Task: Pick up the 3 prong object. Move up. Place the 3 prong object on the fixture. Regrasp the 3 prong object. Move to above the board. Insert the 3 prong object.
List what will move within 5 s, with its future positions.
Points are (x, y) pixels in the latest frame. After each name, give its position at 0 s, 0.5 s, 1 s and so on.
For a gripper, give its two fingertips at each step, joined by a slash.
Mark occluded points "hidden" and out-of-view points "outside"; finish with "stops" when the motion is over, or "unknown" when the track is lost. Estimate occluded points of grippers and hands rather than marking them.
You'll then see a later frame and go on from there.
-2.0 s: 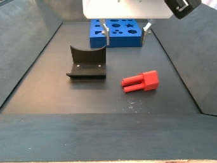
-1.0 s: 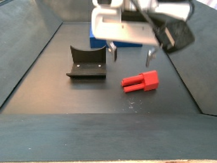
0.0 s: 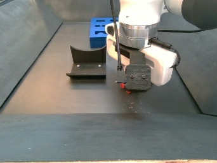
red three-prong peg: (139, 81) (138, 80) (139, 79) (140, 79) (139, 78) (138, 74) (139, 68) (142, 56) (145, 41) (147, 24) (137, 27)
gripper: (126, 81)/(138, 89) (129, 83)/(139, 87) (132, 84)/(143, 86) (133, 84)/(145, 86) (132, 82)/(143, 84) (130, 82)/(142, 84) (132, 73)/(144, 75) (133, 62)/(146, 64) (135, 48)/(150, 50) (138, 31)/(154, 33) (119, 37)/(132, 38)

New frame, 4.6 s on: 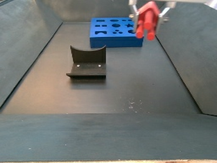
red three-prong peg: (148, 20) (134, 29) (121, 38) (109, 41) (101, 33) (92, 26) (87, 30) (87, 49) (87, 55) stops
gripper: (136, 31)/(151, 33) (117, 39)/(128, 40) (106, 50)/(117, 50) (106, 49)/(116, 49) (90, 31)/(103, 31) (81, 21)/(95, 21) (81, 38)/(94, 38) (81, 57)/(93, 57) (74, 62)/(99, 62) (71, 48)/(97, 48) (68, 33)/(97, 33)

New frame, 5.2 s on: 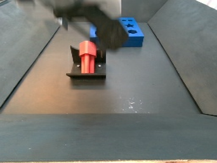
gripper: (68, 23)/(97, 22) (71, 5)/(99, 3) (71, 7)/(99, 4) (71, 7)/(100, 5) (71, 6)/(101, 4) (71, 4)/(101, 3) (72, 12)/(102, 10) (76, 35)/(103, 33) (77, 49)/(102, 48) (77, 55)/(101, 54) (84, 53)/(95, 52)

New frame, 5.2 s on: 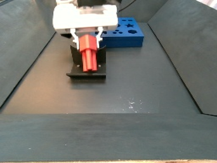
red three-prong peg: (88, 52) (90, 34) (91, 16) (91, 5) hidden hidden hidden hidden hidden hidden (125, 0)
gripper: (84, 48)/(96, 47) (84, 33)/(97, 32) (84, 12)/(99, 12) outside outside outside outside outside outside outside outside

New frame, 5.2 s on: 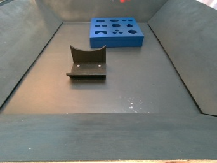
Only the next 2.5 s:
red three-prong peg: (125, 0) (122, 6) (120, 11) (118, 16) (117, 18) (117, 18)
gripper: outside outside (117, 9)/(123, 10) (115, 14)/(121, 15) (115, 14)/(121, 16) (115, 16)/(121, 18)

